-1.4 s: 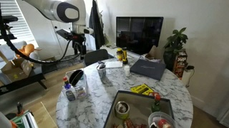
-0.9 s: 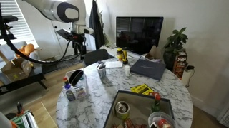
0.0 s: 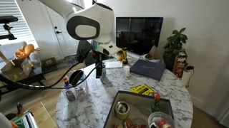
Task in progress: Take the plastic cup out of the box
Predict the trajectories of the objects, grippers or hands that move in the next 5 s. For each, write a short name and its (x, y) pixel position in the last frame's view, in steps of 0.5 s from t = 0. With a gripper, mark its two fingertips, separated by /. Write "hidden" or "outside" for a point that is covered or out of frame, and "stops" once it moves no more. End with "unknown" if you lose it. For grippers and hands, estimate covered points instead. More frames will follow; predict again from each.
clear plastic cup with small items: (160, 125) (160, 125) (160, 125) hidden hidden hidden hidden hidden hidden hidden (125, 84)
gripper: (98, 78)/(97, 68) (106, 76)/(106, 66) (120, 117)/(125, 98) (122, 119)/(129, 101) outside/(156, 117) outside/(159, 126) outside outside outside (137, 125)/(138, 120) (121, 85)/(121, 82)

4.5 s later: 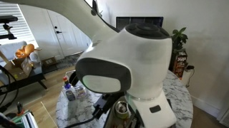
clear plastic cup with small items: hidden (125, 85) (121, 79) (117, 60) (112, 45) (113, 45) (114, 45) (112, 48) (112, 50) (118, 55) (122, 59)
gripper: (138, 126)/(140, 121) (122, 88)/(123, 84) (120, 85)/(120, 81) (120, 59)/(120, 57) (114, 41)/(113, 41) (116, 42)/(114, 42) (117, 44)/(116, 43) (115, 47)/(114, 47) (116, 48)/(115, 47) (121, 55)/(120, 54) (124, 60)/(124, 59)

